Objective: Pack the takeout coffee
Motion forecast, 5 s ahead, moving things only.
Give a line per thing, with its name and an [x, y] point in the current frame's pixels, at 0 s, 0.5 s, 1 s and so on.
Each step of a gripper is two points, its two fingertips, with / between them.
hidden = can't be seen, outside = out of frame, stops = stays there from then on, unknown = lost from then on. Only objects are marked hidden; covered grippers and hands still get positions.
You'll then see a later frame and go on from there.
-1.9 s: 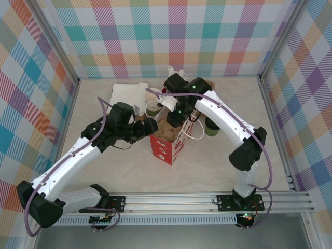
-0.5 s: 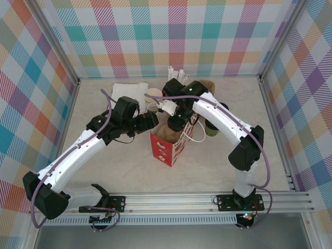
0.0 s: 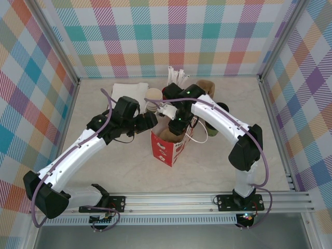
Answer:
robot's left gripper: [140, 127]/[154, 121] [141, 127]/[155, 121] [141, 127]/[155, 121] [142, 127]/[156, 121] [141, 127]/[156, 120] [136, 123]/[153, 116] [132, 117]/[150, 112] [139, 103]/[158, 103] [159, 92]/[174, 97] [167, 98]/[174, 101] [166, 102]/[166, 102]
robot's right gripper: [175, 132]/[178, 128] [175, 135]/[179, 130] [174, 136]/[180, 127] [170, 132]/[179, 120] [170, 119]/[184, 105] [175, 106]/[192, 92] [194, 98]/[214, 90] [220, 101]/[240, 102] [220, 113]/[240, 115] stops

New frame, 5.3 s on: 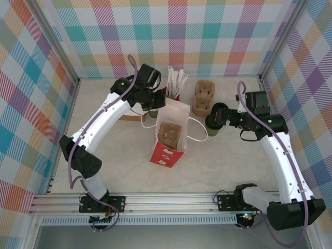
red and white paper bag: [171, 133] [171, 129] [162, 127] [160, 127] [160, 127] [162, 127] [163, 127] [166, 126] [176, 121] stops
brown pulp cup carrier: [169, 137] [168, 132] [163, 134] [162, 134] [162, 134] [162, 133] [162, 133] [162, 133] hidden [173, 125] [173, 125]
robot's left gripper: [162, 103]/[162, 103] [153, 103]/[153, 103] [143, 103]/[152, 99] [135, 91]/[154, 91] [143, 86]/[161, 97] [150, 87]/[164, 102] [161, 94]/[164, 98] [164, 95]/[165, 95] [157, 93]/[158, 93] [153, 92]/[165, 95] [136, 90]/[155, 94]
robot's right gripper: [220, 116]/[240, 118] [216, 123]/[236, 125] [216, 125]/[235, 127] [216, 126]/[235, 127] [214, 127]/[232, 128] [213, 126]/[231, 127] [213, 126]/[232, 127] [215, 128]/[234, 128] [214, 130]/[232, 131] [212, 131]/[230, 132] [207, 129]/[225, 130]

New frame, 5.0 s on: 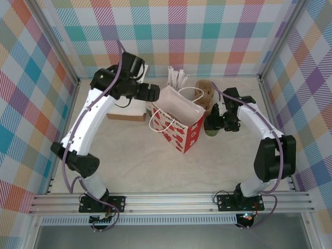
green coffee cup with black lid: [213, 125] [213, 125] [214, 125] [214, 125] [217, 123] [220, 120] [224, 112] [218, 98] [190, 102] [188, 106] [186, 110]
robot's left gripper: [136, 91]/[155, 94] [128, 108]/[147, 108] [124, 116]/[143, 113] [124, 117]/[143, 114] [124, 118]/[143, 115] [128, 116]/[146, 112] [136, 108]/[154, 104] [144, 104]/[161, 101] [148, 106]/[163, 103] [149, 111]/[163, 108] [149, 111]/[162, 108]
robot's right gripper: [207, 129]/[225, 130] [205, 124]/[222, 125] [203, 127]/[220, 126] [205, 128]/[220, 126] [206, 128]/[220, 126] [209, 126]/[224, 123] [214, 115]/[231, 112] [207, 99]/[225, 95] [181, 104]/[197, 100] [176, 111]/[191, 107] [176, 114]/[192, 110]

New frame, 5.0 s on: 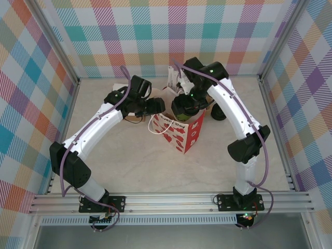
red and white paper bag: [177, 119] [178, 119] [177, 119] [177, 119] [177, 119] [178, 125] stops
brown pulp cup carrier: [173, 125] [173, 125] [173, 125] [173, 125] [173, 125] [174, 129] [175, 132] stops
green coffee cup with black lid: [186, 110] [180, 111] [181, 112] [184, 112] [184, 116] [185, 124] [186, 126] [184, 125] [183, 126] [183, 128] [183, 129]
robot's right gripper: [176, 114]/[192, 110] [169, 116]/[183, 111] [170, 117]/[185, 112] [175, 113]/[190, 110] [176, 122]/[191, 115] [177, 132]/[191, 125] [179, 131]/[193, 122] [180, 132]/[192, 122] [179, 133]/[190, 123] [178, 136]/[189, 126] [178, 139]/[188, 129]

